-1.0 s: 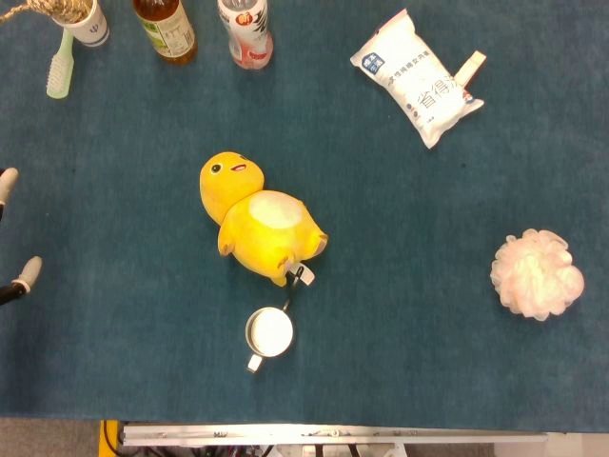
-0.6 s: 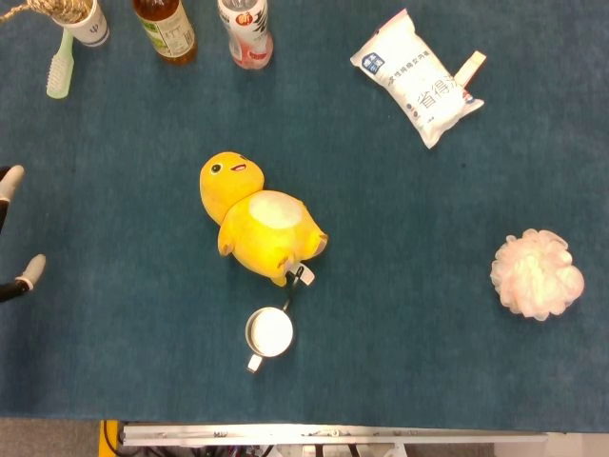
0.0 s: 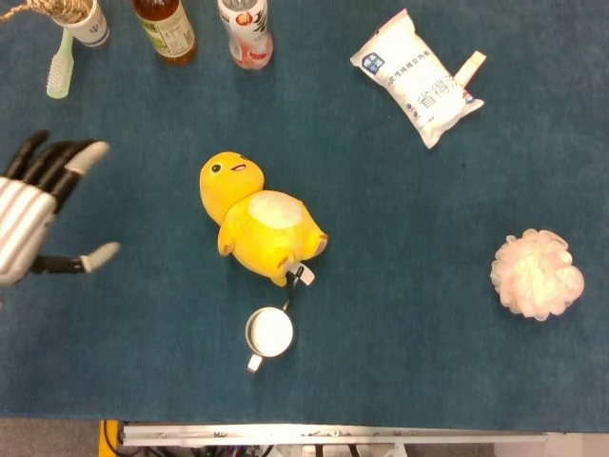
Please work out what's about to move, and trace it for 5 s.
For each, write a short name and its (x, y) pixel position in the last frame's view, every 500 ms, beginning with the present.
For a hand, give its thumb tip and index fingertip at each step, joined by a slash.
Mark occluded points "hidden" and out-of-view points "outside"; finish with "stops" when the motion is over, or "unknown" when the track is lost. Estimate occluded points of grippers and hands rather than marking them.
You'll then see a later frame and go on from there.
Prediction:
five-fingered robot hand: (116, 247)/(105, 147) (192, 258)/(207, 158) (247, 261)/(274, 178) (292, 267)/(315, 191) (305, 276)/(326, 206) (294, 289)/(316, 221) (310, 283)/(337, 209) (310, 274)/(332, 201) (293, 283)/(314, 212) (297, 288)/(319, 214) (323, 276)/(343, 203)

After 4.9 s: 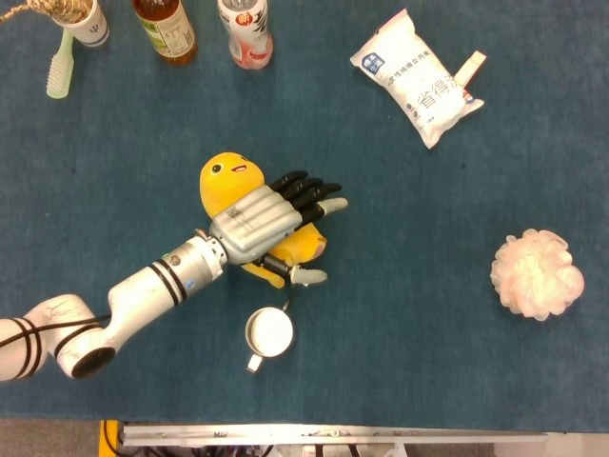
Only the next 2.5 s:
five-fingered robot hand: (324, 276)/(345, 203) (312, 278)/(330, 205) (289, 277)/(305, 202) (252, 271)/(265, 180) (158, 248)/(156, 146) (64, 248)/(38, 143)

